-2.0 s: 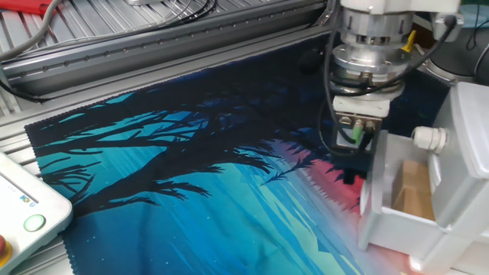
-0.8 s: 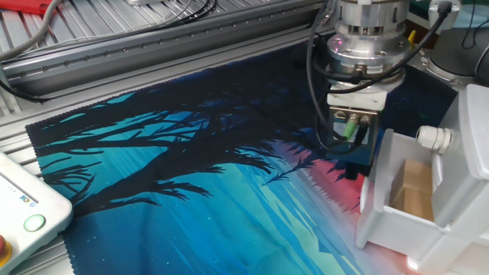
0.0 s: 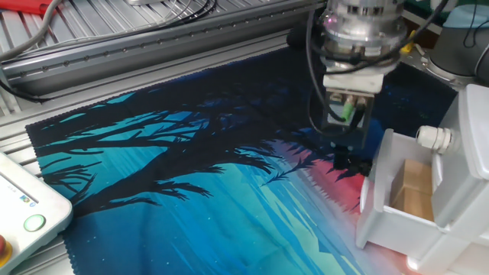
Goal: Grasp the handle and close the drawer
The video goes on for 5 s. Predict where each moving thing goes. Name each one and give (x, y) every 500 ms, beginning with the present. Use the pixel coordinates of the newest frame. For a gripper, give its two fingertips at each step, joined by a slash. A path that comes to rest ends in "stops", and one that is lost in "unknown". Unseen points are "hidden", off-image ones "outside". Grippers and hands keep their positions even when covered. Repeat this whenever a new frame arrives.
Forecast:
white plastic drawer with black knob: (406, 195) (406, 195) (406, 195) (406, 195) (406, 195) (406, 195) (406, 195) (409, 197) (413, 199) (418, 201) (423, 202)
gripper: (347, 140)/(340, 167) (354, 134)/(343, 161) (352, 136)/(340, 163) (352, 150)/(344, 168) (351, 155)/(343, 172) (351, 159)/(343, 176) (349, 164)/(345, 173) (349, 168)/(348, 171) (356, 171)/(355, 173) (361, 173)/(360, 175) (369, 174)/(367, 177)

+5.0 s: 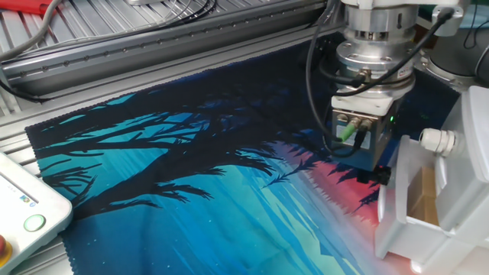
white plastic drawer with black knob: (423, 202) (429, 203) (433, 205) (437, 206) (441, 208) (446, 209) stops
gripper: (368, 174)/(367, 177) (376, 175)/(374, 178) (383, 177)/(382, 180) (388, 178)/(387, 181) (395, 178)/(393, 181) (398, 180)/(396, 183) (397, 179)/(396, 182) (400, 179)/(399, 182) (396, 181)/(395, 184) (392, 176)/(384, 197) (384, 177)/(376, 197)

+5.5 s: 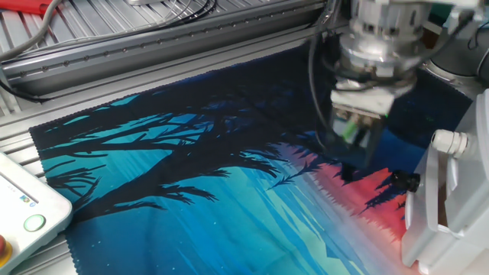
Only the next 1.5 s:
gripper: (358, 162)/(349, 181) (341, 142)/(328, 157) (333, 114)/(308, 120) (337, 119)/(302, 111)

